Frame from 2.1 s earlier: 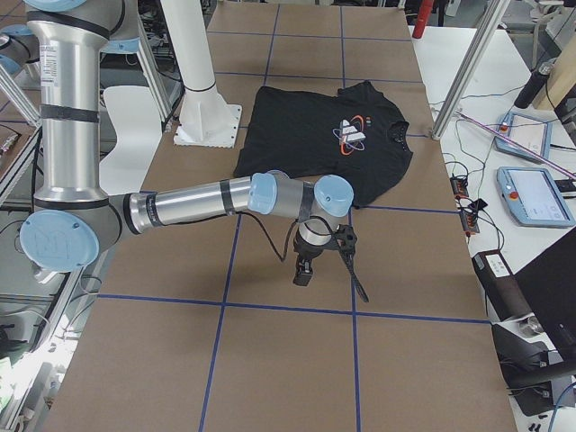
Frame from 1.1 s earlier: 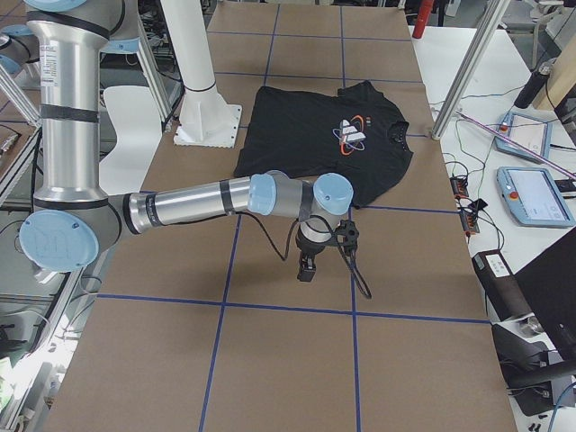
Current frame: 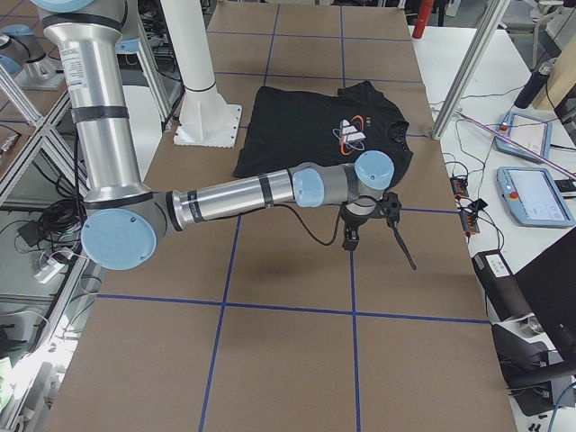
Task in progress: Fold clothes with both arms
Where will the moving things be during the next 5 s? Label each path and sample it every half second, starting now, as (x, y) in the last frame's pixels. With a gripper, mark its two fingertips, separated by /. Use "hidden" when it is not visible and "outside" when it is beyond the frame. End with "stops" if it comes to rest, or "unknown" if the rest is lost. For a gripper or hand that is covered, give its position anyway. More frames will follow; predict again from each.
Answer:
robot's left gripper: outside outside outside outside outside outside outside outside outside outside (362, 12)/(357, 16)
robot's right gripper: (345, 217)/(345, 245) (366, 202)/(365, 226) (361, 195)/(362, 216) (357, 194)/(360, 213) (357, 196)/(360, 213) (359, 205)/(359, 207) (366, 181)/(366, 181) (370, 152)/(370, 152) (367, 146)/(367, 146) (365, 137)/(365, 144) (359, 130)/(360, 149)

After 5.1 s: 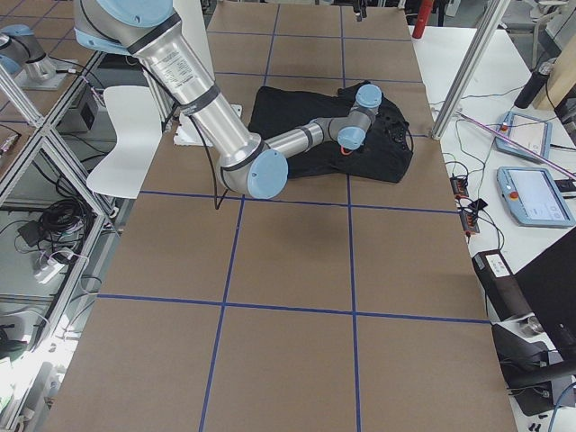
robot's left gripper: (363, 19)/(358, 23) (366, 38)/(363, 43) (376, 61)/(375, 69) (372, 78)/(371, 82) (372, 79)/(371, 83) (366, 79)/(365, 82) (362, 79)/(361, 82) (363, 79)/(362, 83) (364, 80)/(363, 84) (364, 82)/(363, 85) (365, 80)/(365, 80)
robot's right gripper: (357, 132)/(358, 151) (344, 138)/(345, 158) (340, 148)/(340, 170) stops

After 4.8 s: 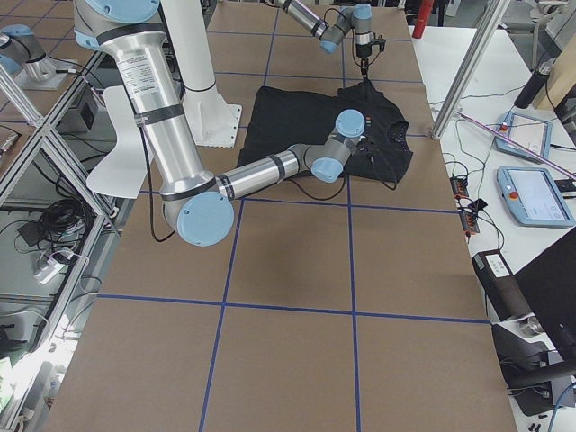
robot's left gripper: (364, 82)/(364, 82) (366, 76)/(366, 76) (370, 94)/(370, 94) (369, 105)/(369, 105) (368, 104)/(369, 108) (369, 96)/(371, 101) (365, 89)/(367, 94) stops
robot's right gripper: (338, 150)/(338, 173) (338, 150)/(338, 173) (339, 151)/(338, 174) (338, 153)/(337, 176) (337, 151)/(336, 174) (315, 143)/(307, 163) (281, 142)/(270, 160) (261, 138)/(249, 155) (253, 143)/(242, 160) (247, 155)/(236, 171) (244, 160)/(232, 175)

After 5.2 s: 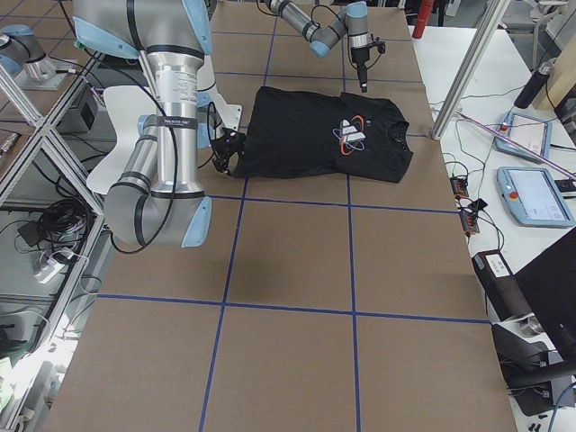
robot's left gripper: (362, 89)/(363, 93) (361, 89)/(363, 93) (361, 89)/(362, 93) (359, 87)/(361, 91) (330, 82)/(334, 84) (292, 80)/(295, 84) (275, 85)/(278, 90) (264, 88)/(266, 93) (259, 90)/(261, 95) (259, 93)/(259, 93) (251, 84)/(251, 84)
robot's right gripper: (242, 161)/(230, 175) (241, 165)/(231, 175) (240, 168)/(234, 175) (237, 170)/(237, 170) (234, 166)/(234, 166) (234, 165)/(233, 165) (234, 164)/(233, 165) (233, 164)/(233, 164) (233, 164)/(233, 164) (233, 163)/(233, 163) (233, 159)/(233, 159)

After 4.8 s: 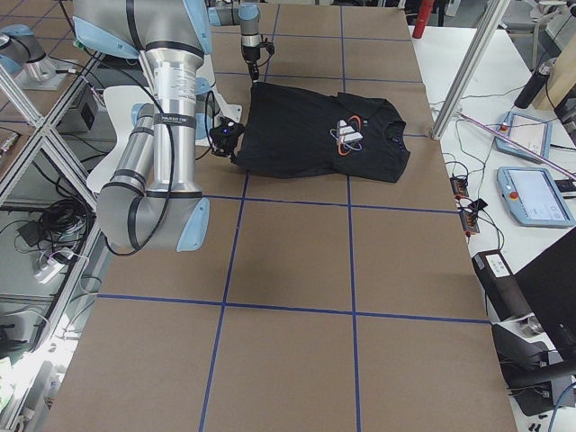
black printed T-shirt: (320, 135) (312, 131) (323, 132) (335, 133) (345, 132) (350, 132) (354, 132) (361, 131) (367, 130) (373, 129) (374, 128)
robot's left gripper: (255, 88)/(255, 89) (247, 76)/(248, 76) (268, 68)/(269, 68) (305, 66)/(305, 67) (334, 72)/(335, 72) (354, 80)/(355, 81) (363, 88)/(363, 88) (371, 88)/(372, 88) (376, 85)/(376, 85) (381, 78)/(382, 78) (381, 78)/(381, 78)
robot's right gripper: (233, 160)/(233, 160) (231, 158)/(230, 158) (251, 145)/(251, 145) (291, 147)/(291, 148) (328, 158)/(328, 158) (353, 169)/(353, 169) (366, 171)/(366, 172) (376, 171)/(375, 171) (391, 165)/(391, 165) (399, 162)/(399, 162) (403, 159)/(403, 159)

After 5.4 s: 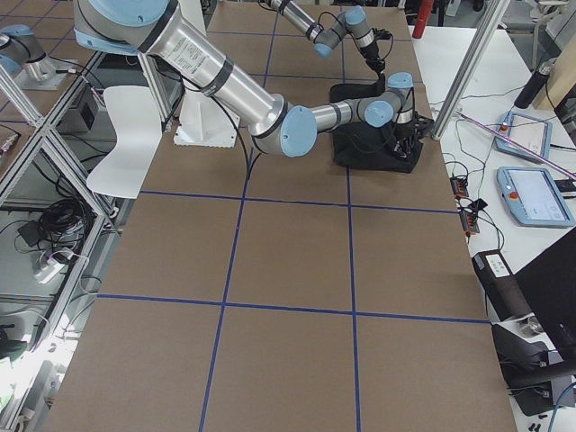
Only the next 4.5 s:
black printed T-shirt: (375, 128) (375, 128) (374, 129) (374, 129) (373, 129) (373, 129) (373, 129) (361, 132) (328, 142) (311, 148)
robot's left gripper: (380, 78)/(381, 79) (380, 76)/(384, 77) (381, 75)/(386, 75) (381, 73)/(386, 74) (381, 72)/(387, 73) (381, 72)/(387, 73) (381, 72)/(387, 73) (381, 72)/(387, 72) (379, 71)/(384, 71) (364, 70)/(369, 70)
robot's right gripper: (405, 161)/(405, 161) (406, 159)/(405, 159) (409, 146)/(400, 156) (370, 153)/(359, 166) (347, 156)/(335, 169) (341, 157)/(329, 169) (336, 161)/(332, 165) (328, 159)/(327, 160) (277, 146)/(277, 146) (233, 139)/(233, 140)

